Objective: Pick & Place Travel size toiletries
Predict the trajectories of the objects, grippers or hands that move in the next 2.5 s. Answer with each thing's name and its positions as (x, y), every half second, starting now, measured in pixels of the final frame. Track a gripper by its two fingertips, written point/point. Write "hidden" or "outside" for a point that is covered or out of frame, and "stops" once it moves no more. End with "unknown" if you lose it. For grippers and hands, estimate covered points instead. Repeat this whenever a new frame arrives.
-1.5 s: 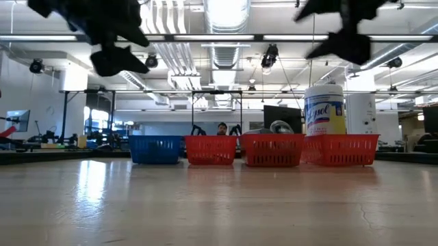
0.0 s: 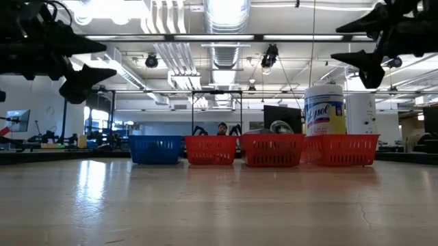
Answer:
robot's right gripper: (335, 32)/(330, 56) (346, 46)/(336, 71) (344, 60)/(332, 82) (345, 62)/(332, 80) stops

